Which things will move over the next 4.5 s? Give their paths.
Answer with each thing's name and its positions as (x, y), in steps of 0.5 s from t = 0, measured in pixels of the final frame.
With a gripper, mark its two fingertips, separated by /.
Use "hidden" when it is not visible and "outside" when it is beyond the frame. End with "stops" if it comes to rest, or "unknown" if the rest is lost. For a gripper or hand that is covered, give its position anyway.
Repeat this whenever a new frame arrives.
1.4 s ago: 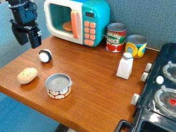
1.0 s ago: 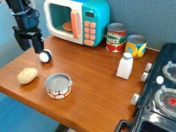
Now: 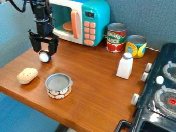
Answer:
white toy sushi with black band: (45, 56) (48, 51) (50, 46) (53, 42) (61, 48) (70, 59) (75, 61) (75, 63) (75, 64) (76, 65)
black robot gripper: (38, 51)/(51, 55) (42, 49)/(53, 52) (45, 46)/(55, 50) (49, 44)/(57, 47) (57, 50)/(64, 55) (67, 60)/(72, 66) (72, 62)/(76, 68) (64, 56)/(68, 62) (55, 51)/(61, 56) (47, 46)/(53, 50)

